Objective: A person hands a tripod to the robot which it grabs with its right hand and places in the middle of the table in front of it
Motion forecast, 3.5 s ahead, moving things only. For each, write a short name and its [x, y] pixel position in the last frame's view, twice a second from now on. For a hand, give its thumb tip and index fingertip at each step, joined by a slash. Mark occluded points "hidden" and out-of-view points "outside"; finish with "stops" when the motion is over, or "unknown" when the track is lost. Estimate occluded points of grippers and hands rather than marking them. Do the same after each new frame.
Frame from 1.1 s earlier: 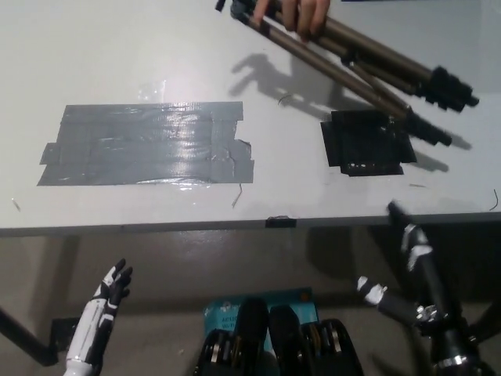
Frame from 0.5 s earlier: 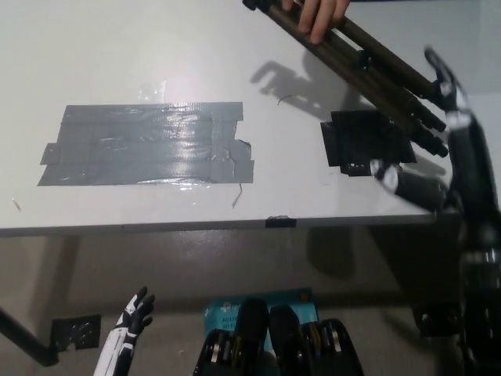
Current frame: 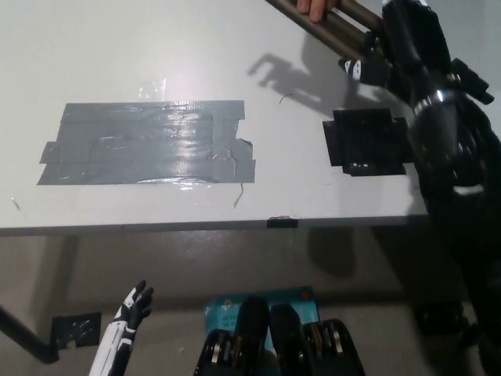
bronze and black folded tripod: [371, 39] [379, 42] [378, 47] [374, 63] [367, 89] [372, 123] [372, 139] [373, 147]
left robot hand: [149, 311]/[143, 281] [147, 305]/[142, 275] [148, 307]/[144, 277] [149, 307]/[145, 277] [149, 307]/[146, 277] [150, 307]/[147, 277] [152, 306]/[149, 276] [153, 303]/[150, 273]
right robot hand: [341, 63]/[384, 0] [350, 81]/[371, 0] [363, 69]/[376, 8] [359, 84]/[370, 19] [361, 116]/[362, 61] [371, 151]/[367, 90] [360, 128]/[365, 50] [348, 85]/[371, 0]
human hand: [292, 0]/[302, 11] [317, 36]/[326, 23] [329, 50]/[327, 38] [333, 55]/[329, 38] outside outside outside outside

